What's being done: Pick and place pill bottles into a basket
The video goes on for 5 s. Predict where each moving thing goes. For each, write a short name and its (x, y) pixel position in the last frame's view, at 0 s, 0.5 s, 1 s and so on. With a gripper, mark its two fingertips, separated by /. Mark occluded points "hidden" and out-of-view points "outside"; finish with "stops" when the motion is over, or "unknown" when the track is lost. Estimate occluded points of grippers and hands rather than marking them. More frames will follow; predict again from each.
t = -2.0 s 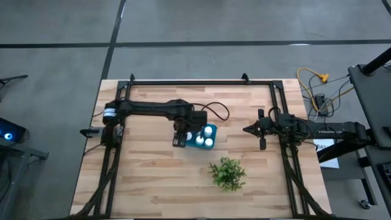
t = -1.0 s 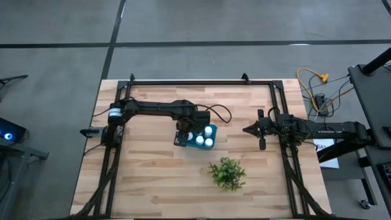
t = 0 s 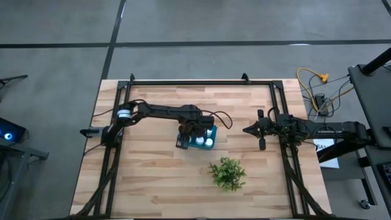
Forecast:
robot's left gripper: (184, 133)/(183, 138) (185, 134)/(184, 139) (185, 135)/(184, 140) (186, 135)/(184, 142) (184, 131)/(183, 138) (192, 116)/(192, 122) (185, 119)/(185, 119) (171, 128)/(171, 128) (160, 132)/(160, 132) (156, 135)/(156, 135) (155, 136)/(155, 136)

